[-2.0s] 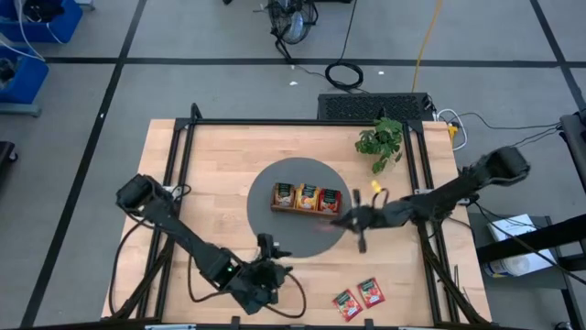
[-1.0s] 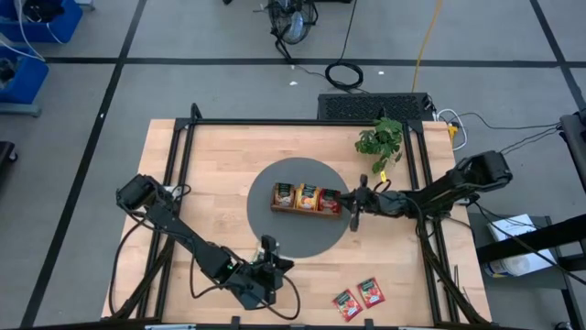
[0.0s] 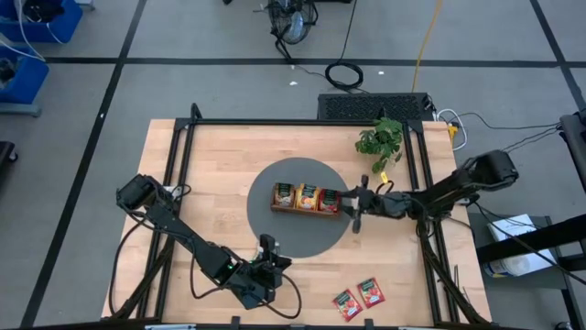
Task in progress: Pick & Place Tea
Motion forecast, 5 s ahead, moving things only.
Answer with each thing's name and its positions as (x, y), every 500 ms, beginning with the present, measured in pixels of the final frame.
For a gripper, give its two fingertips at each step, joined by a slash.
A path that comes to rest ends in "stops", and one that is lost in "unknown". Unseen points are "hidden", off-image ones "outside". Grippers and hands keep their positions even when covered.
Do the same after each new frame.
beige tea packet: hidden hidden hidden hidden hidden (264, 258) (266, 255) (269, 253) (272, 252) (274, 253) (276, 255)
robot's left gripper: (293, 260)/(293, 262) (294, 256)/(294, 258) (292, 255)/(292, 258) (292, 255)/(292, 258) (262, 272)/(262, 274) (259, 273)/(259, 276) (256, 269)/(257, 272) (260, 265)/(261, 267) (264, 262)/(264, 264) stops
robot's right gripper: (332, 203)/(334, 195) (326, 201)/(327, 198) (323, 192)/(323, 192) (323, 195)/(323, 195) (312, 233)/(312, 233) (287, 245)/(287, 245) (288, 252)/(288, 249) (287, 255)/(286, 251) (282, 254)/(281, 248) (283, 248)/(282, 243) (286, 253)/(286, 248)

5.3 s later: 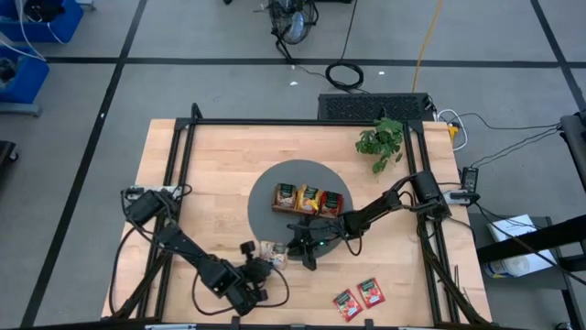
beige tea packet: (277, 256) (278, 255) (279, 250) (282, 230) (284, 210) (287, 193) stops
robot's left gripper: (269, 262)/(269, 264) (272, 261)/(272, 263) (272, 266)/(272, 268) (271, 271)/(271, 273) (270, 270)/(271, 273) (270, 270)/(270, 272) (270, 270)/(270, 272) (269, 271)/(269, 273) (281, 282)/(281, 284) (311, 267)/(311, 268) (308, 263)/(308, 265)
robot's right gripper: (286, 254)/(286, 248) (286, 251)/(286, 248) (285, 249)/(285, 249) (288, 228)/(288, 228) (291, 196)/(291, 196) (291, 196)/(291, 196) (291, 199)/(292, 192) (301, 201)/(303, 191) (344, 242)/(344, 241) (363, 291)/(363, 291) (350, 306)/(350, 306)

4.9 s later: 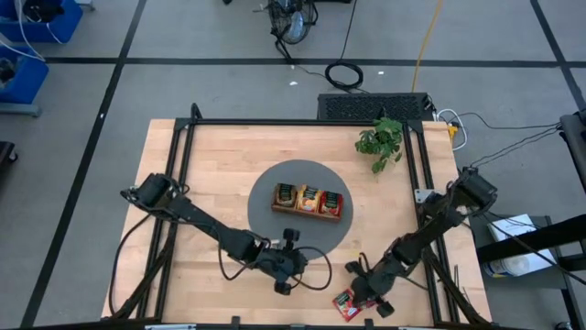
red tea packet: (347, 305) (339, 289) (330, 273) (328, 270) (328, 269) (326, 270) (324, 272) (324, 271) (325, 269) stops
robot's left gripper: (309, 262)/(309, 264) (308, 265)/(308, 267) (309, 266)/(309, 268) (316, 274)/(316, 276) (313, 278)/(313, 280) (316, 275)/(316, 275) (318, 265)/(318, 265) (314, 278)/(314, 280) (318, 279)/(318, 279) (317, 275)/(317, 275) (316, 274)/(316, 275)
robot's right gripper: (354, 307)/(354, 307) (333, 283)/(333, 283) (325, 262)/(325, 262) (337, 278)/(337, 278) (337, 267)/(337, 267) (338, 267)/(338, 267) (336, 279)/(336, 279) (337, 268)/(337, 268) (337, 262)/(337, 261) (338, 264)/(338, 263) (335, 256)/(335, 252)

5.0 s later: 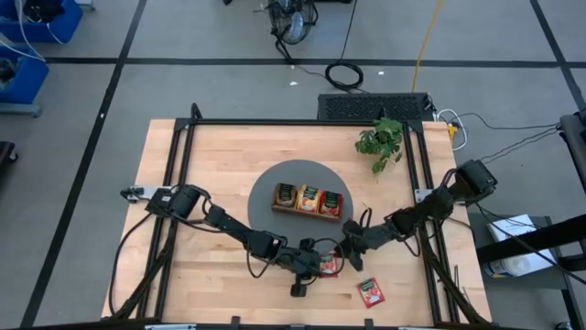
robot's right gripper: (335, 256)/(335, 252) (340, 259)/(341, 255) (340, 246)/(341, 242) (342, 251)/(343, 247) (335, 247)/(336, 241) (337, 252)/(339, 247) (332, 257)/(334, 252) (332, 264)/(332, 259) (336, 262)/(337, 257) (336, 260)/(336, 260) (337, 264)/(337, 264)

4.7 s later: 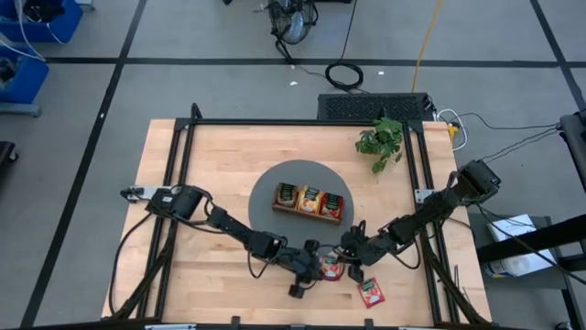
red tea packet: (331, 268) (331, 271) (332, 237) (335, 207) stops
robot's left gripper: (319, 275)/(318, 279) (316, 275)/(312, 288) (311, 270)/(307, 284) (311, 270)/(306, 284) (310, 270)/(306, 284) (310, 266)/(306, 280) (306, 263)/(304, 278) (286, 259)/(285, 274) (282, 262)/(283, 277) (271, 262)/(273, 277) (261, 252)/(264, 266)
robot's right gripper: (336, 261)/(336, 261) (336, 263)/(336, 263) (339, 231)/(339, 231) (337, 206)/(337, 206) (336, 210)/(336, 210) (335, 213)/(337, 206) (335, 221)/(336, 213) (329, 222)/(329, 222) (328, 205)/(328, 205) (324, 243)/(324, 243) (316, 260)/(316, 260)

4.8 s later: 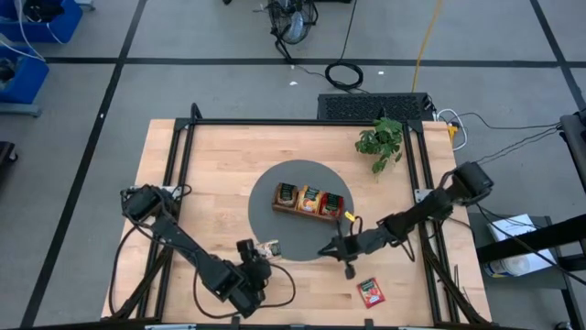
beige tea packet: (269, 249) (269, 249) (269, 250) (271, 252) (275, 258) (279, 263) (280, 262) (282, 262) (284, 261) stops
robot's left gripper: (267, 256)/(270, 270) (258, 246)/(263, 259) (248, 231)/(254, 243) (247, 226)/(253, 238) (253, 238)/(259, 250) (266, 257)/(269, 271) (265, 259)/(267, 274) (277, 269)/(277, 284) stops
robot's right gripper: (317, 253)/(317, 253) (314, 267)/(314, 267) (314, 267)/(314, 267) (314, 267)/(314, 267) (314, 267)/(314, 267) (315, 267)/(315, 267) (314, 266)/(314, 266) (292, 255)/(292, 255) (290, 253)/(289, 248) stops

